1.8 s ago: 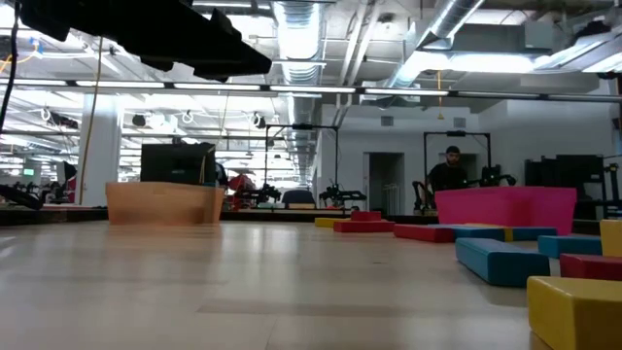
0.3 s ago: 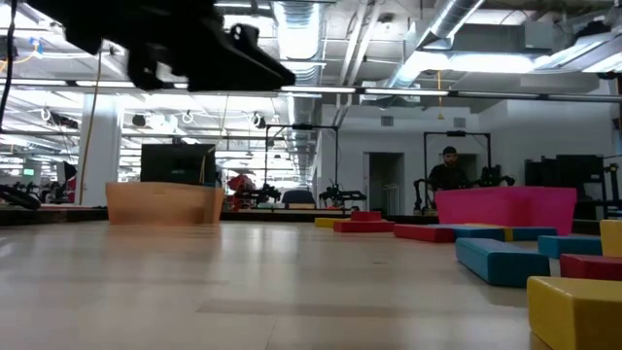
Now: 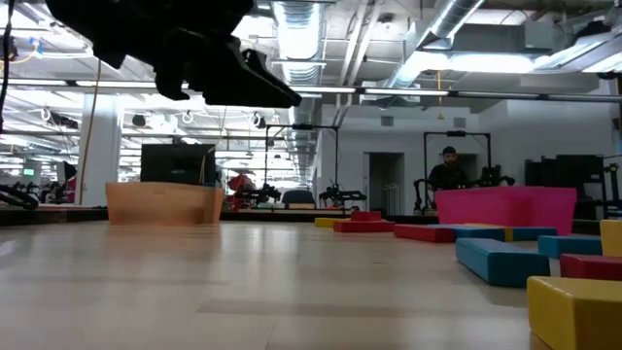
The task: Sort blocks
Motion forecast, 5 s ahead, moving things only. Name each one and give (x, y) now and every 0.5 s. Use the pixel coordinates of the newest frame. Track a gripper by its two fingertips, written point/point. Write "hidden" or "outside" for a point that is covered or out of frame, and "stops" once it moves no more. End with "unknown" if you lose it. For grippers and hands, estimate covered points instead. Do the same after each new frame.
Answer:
yellow block: (616, 243) (616, 243) (616, 243) (616, 243) (616, 243) (616, 243) (610, 238) (602, 238) (596, 246) (564, 209) (449, 96)
robot's left gripper: (301, 100)/(294, 102) (233, 182)/(211, 180) (240, 135)/(195, 120) (263, 58)/(212, 26) (260, 64)/(209, 31) (262, 71)/(213, 41) (262, 72)/(214, 43) (260, 75)/(212, 48) (260, 76)/(211, 50) (262, 80)/(216, 55) (261, 84)/(215, 61)
robot's right gripper: outside outside outside outside outside outside outside outside outside/(620, 240) outside/(612, 235) (439, 94)/(439, 90)

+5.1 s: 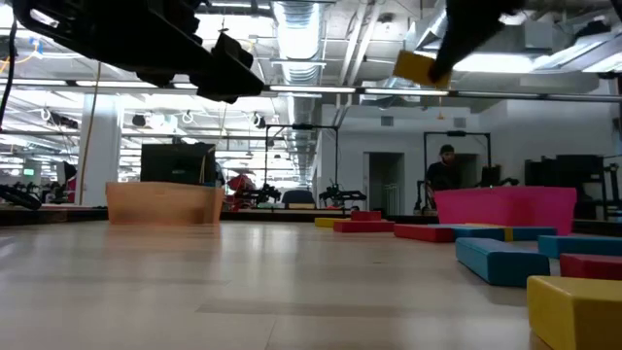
yellow block: (422, 70) (447, 67) (482, 82) (503, 115) (507, 148) (504, 174) hidden hidden hidden hidden hidden
robot's left gripper: (261, 86)/(216, 66) (258, 95)/(212, 77) (258, 99)/(213, 83) (261, 99)/(218, 84) (260, 100)/(217, 84) (262, 102)/(220, 87) (261, 103)/(220, 89) (273, 111)/(243, 101) (231, 166)/(192, 155) (42, 215)/outside outside
robot's right gripper: (432, 77)/(434, 75) (447, 58)/(451, 58) (487, 88)/(493, 88) (504, 115)/(512, 115) (503, 152)/(512, 152) (507, 178)/(515, 176) (507, 188)/(518, 186) (499, 182)/(512, 180) (486, 145)/(495, 150) (483, 122)/(485, 132) (488, 109)/(486, 122)

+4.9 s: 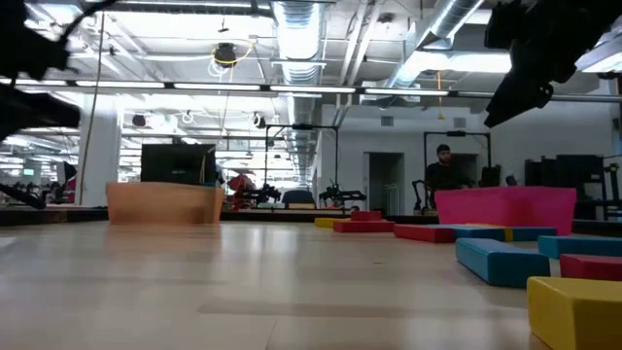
blue block: hidden hidden hidden hidden hidden (42, 195) (172, 168) (244, 138) (246, 128) (221, 135) (196, 142)
robot's left gripper: outside outside outside outside outside (31, 205)/outside (184, 171)/(175, 180) (255, 145)/(256, 152) (250, 100)/(254, 102) (214, 118)/(219, 120) (190, 147)/(195, 149)
robot's right gripper: (488, 112)/(486, 124) (485, 105)/(483, 118) (490, 101)/(486, 116) (496, 96)/(490, 111) (495, 96)/(490, 111) (504, 88)/(495, 104) (510, 72)/(498, 92) (517, 59)/(502, 81) (518, 81)/(502, 97) (531, 54)/(506, 77) (558, 3)/(517, 38)

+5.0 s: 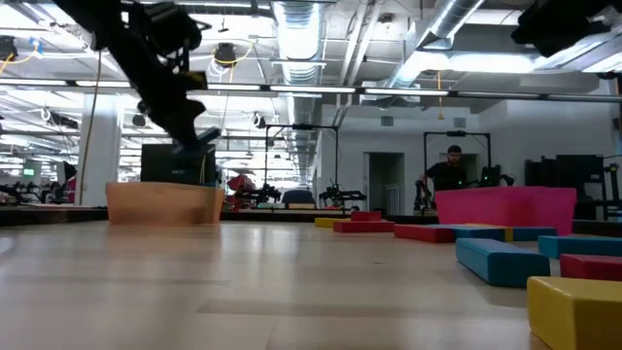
robot's left gripper: (190, 147)/(195, 149) (165, 180)/(172, 182) (156, 192)/(163, 193) (155, 191)/(168, 192) (197, 147)/(207, 141) (230, 78)/(227, 62) (241, 69)/(227, 47) (248, 73)/(223, 47) (270, 90)/(243, 64) (279, 63)/(250, 29) (277, 57)/(246, 19)
robot's right gripper: (558, 3)/(517, 38) (559, 4)/(518, 38) (557, 5)/(517, 38) (554, 5)/(516, 38) (554, 6)/(515, 38) outside/(512, 32) outside/(504, 4) outside/(506, 2) outside/(509, 26) (560, 12)/(509, 48) (586, 152)/(538, 160)

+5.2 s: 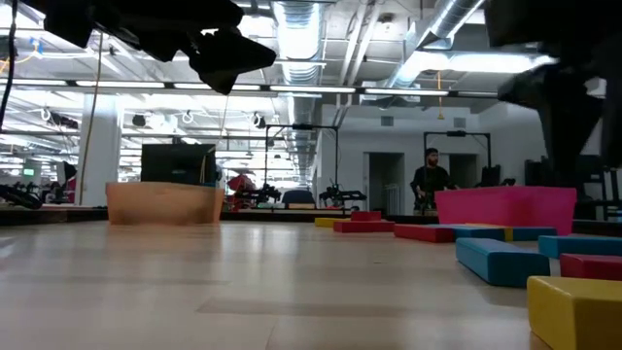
blue block: (581, 248) (583, 242) (582, 239) (584, 250) (605, 236) (611, 247) (594, 244) (545, 221) (484, 193) (361, 189) (277, 225)
robot's left gripper: (276, 56)/(246, 19) (273, 51)/(239, 15) (273, 51)/(238, 19) (271, 57)/(236, 26) (268, 63)/(230, 33) (269, 77)/(231, 50) (269, 78)/(230, 53) (284, 51)/(250, 28) (265, 98)/(228, 82) (261, 104)/(223, 90) (258, 112)/(218, 103)
robot's right gripper: (610, 168)/(559, 174) outside outside/(594, 218) outside/(588, 220) outside outside outside (522, 177)/(503, 183) (491, 193)/(474, 197) (367, 152)/(359, 161) (337, 138)/(327, 154)

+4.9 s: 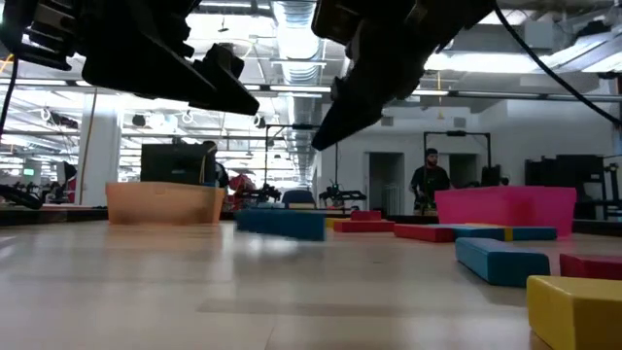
blue block: (280, 224) (266, 230) stops
red block: hidden hidden hidden hidden hidden hidden (39, 239) (39, 239) (39, 239) (45, 240) (152, 153)
robot's left gripper: (259, 109)/(219, 99) (242, 142)/(201, 137) (51, 217)/outside outside (99, 233)/(27, 234) (99, 239)/(33, 236) (154, 184)/(123, 185) (37, 187)/outside outside (5, 251)/outside (138, 170)/(115, 173)
robot's right gripper: (329, 127)/(319, 145) (410, 196)/(403, 199) (454, 201)/(438, 203) (453, 199)/(436, 201) (461, 198)/(440, 201) (463, 197)/(441, 200) (457, 195)/(436, 199) (453, 188)/(428, 194) (440, 182)/(417, 189) (442, 181)/(418, 188) (364, 131)/(346, 139)

